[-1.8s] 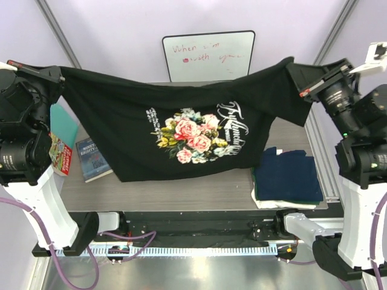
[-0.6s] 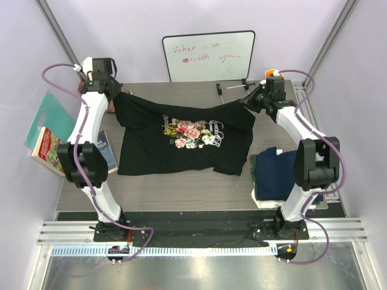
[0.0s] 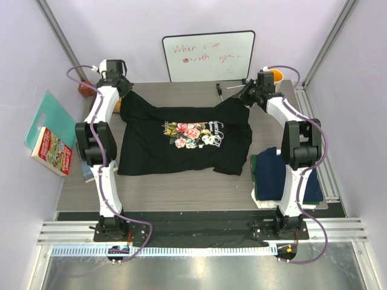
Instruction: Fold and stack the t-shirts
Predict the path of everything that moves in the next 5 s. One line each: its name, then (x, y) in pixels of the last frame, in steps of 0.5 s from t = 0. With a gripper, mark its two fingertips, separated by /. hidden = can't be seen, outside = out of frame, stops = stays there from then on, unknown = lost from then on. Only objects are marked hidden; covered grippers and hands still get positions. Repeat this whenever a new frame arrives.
black floral t-shirt: (184, 137) (184, 132) (183, 122) (179, 123) (180, 118) (180, 131) (181, 142) (181, 146) (181, 149) (182, 151) (184, 148)
robot's left gripper: (128, 89)/(128, 89) (128, 78)/(128, 78) (125, 77)/(125, 77) (95, 64)/(95, 64) (85, 70)/(85, 70) (76, 70)/(76, 70) (106, 88)/(106, 88) (87, 84)/(87, 84) (61, 94)/(61, 94) (95, 88)/(95, 88) (113, 94)/(113, 94)
robot's right gripper: (234, 98)/(234, 98) (234, 85)/(234, 85) (233, 74)/(233, 74) (235, 81)/(235, 81) (254, 89)/(254, 89) (249, 95)/(249, 95) (242, 98)/(242, 98) (251, 95)/(251, 95) (275, 83)/(275, 83) (256, 93)/(256, 93) (247, 104)/(247, 104)

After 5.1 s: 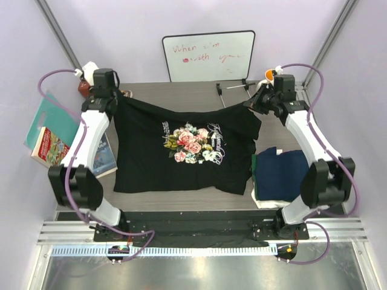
black floral t-shirt: (184, 148) (184, 149) (184, 150) (184, 150) (184, 150) (184, 150) (184, 150) (185, 148) (187, 143) (187, 137) (187, 135)
robot's left gripper: (114, 94)/(114, 94) (124, 90)/(124, 90) (129, 91)/(129, 91) (130, 92)/(130, 92) (131, 91)/(131, 91) (132, 95)/(132, 95) (132, 96)/(132, 96) (134, 97)/(134, 97) (135, 98)/(135, 98) (130, 83)/(130, 83) (121, 87)/(121, 87)
robot's right gripper: (246, 105)/(246, 105) (236, 115)/(236, 115) (244, 100)/(250, 103) (252, 111)/(259, 116) (248, 119)/(255, 123) (246, 118)/(252, 123) (247, 120)/(247, 120) (248, 97)/(248, 97) (240, 90)/(240, 90) (236, 62)/(236, 62) (238, 59)/(238, 59)

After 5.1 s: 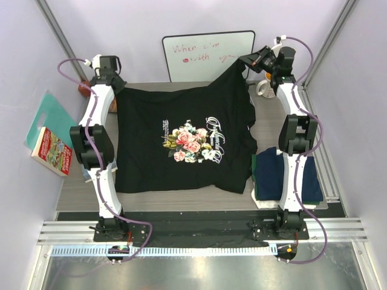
black floral t-shirt: (187, 135) (184, 136) (184, 137) (180, 128) (179, 129) (179, 136) (178, 143) (181, 149) (186, 154) (190, 158) (190, 155)
robot's left gripper: (119, 87)/(119, 87) (112, 90)/(112, 90) (116, 89)/(116, 89) (88, 79)/(88, 79) (84, 85)/(84, 85) (79, 72)/(79, 72) (76, 97)/(76, 97) (47, 103)/(47, 103) (78, 96)/(78, 96) (106, 105)/(106, 105) (122, 103)/(122, 103)
robot's right gripper: (240, 59)/(240, 59) (245, 72)/(245, 72) (245, 67)/(245, 67) (264, 49)/(264, 49) (286, 59)/(286, 59) (293, 62)/(293, 62) (299, 76)/(299, 76) (328, 80)/(328, 80) (297, 63)/(297, 63) (267, 98)/(267, 98) (255, 94)/(255, 94)

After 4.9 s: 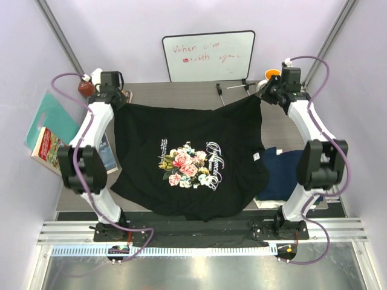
black floral t-shirt: (190, 156) (188, 152) (188, 153) (188, 157) (188, 162) (187, 164) stops
robot's left gripper: (119, 101)/(119, 101) (120, 92)/(120, 92) (127, 98)/(127, 98) (126, 111)/(126, 111) (121, 122)/(121, 122) (114, 126)/(114, 126) (114, 128)/(114, 128) (115, 133)/(116, 132) (111, 135)/(116, 134) (129, 122)/(132, 120) (131, 127)/(135, 126)
robot's right gripper: (258, 95)/(258, 95) (252, 83)/(252, 83) (246, 85)/(246, 85) (246, 97)/(246, 97) (241, 115)/(241, 115) (247, 117)/(247, 117) (247, 127)/(247, 127) (247, 134)/(247, 135) (247, 134)/(251, 136) (241, 126)/(246, 129) (227, 142)/(232, 144)

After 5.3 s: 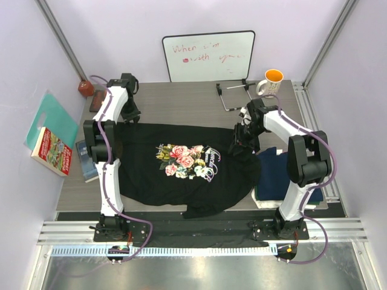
robot's left gripper: (131, 127)/(135, 125) (131, 131)/(135, 130) (131, 133)/(135, 132) (131, 133)/(135, 132) (131, 133)/(135, 132) (132, 133)/(135, 132) (132, 134)/(135, 133) (133, 134)/(136, 133) (134, 133)/(137, 132) (134, 127)/(137, 126) (134, 133)/(138, 132)
robot's right gripper: (229, 152)/(234, 154) (234, 138)/(241, 141) (233, 143)/(241, 145) (233, 138)/(241, 141) (234, 141)/(234, 141) (232, 142)/(235, 143) (232, 143)/(237, 144) (235, 148)/(235, 148) (232, 144)/(232, 144) (218, 154)/(218, 154) (220, 173)/(223, 173)

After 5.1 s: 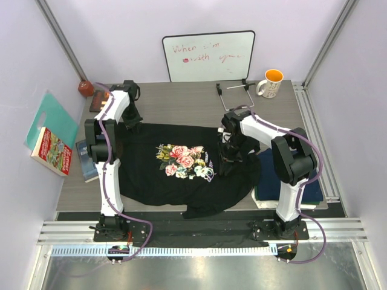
robot's right gripper: (221, 174)/(225, 174) (225, 146)/(229, 146) (225, 153)/(228, 153) (220, 157)/(223, 157) (213, 157)/(216, 157) (208, 159)/(211, 159) (206, 155)/(210, 155) (214, 153)/(217, 153) (212, 163)/(214, 163) (213, 162)/(216, 162) (231, 152)/(233, 152)

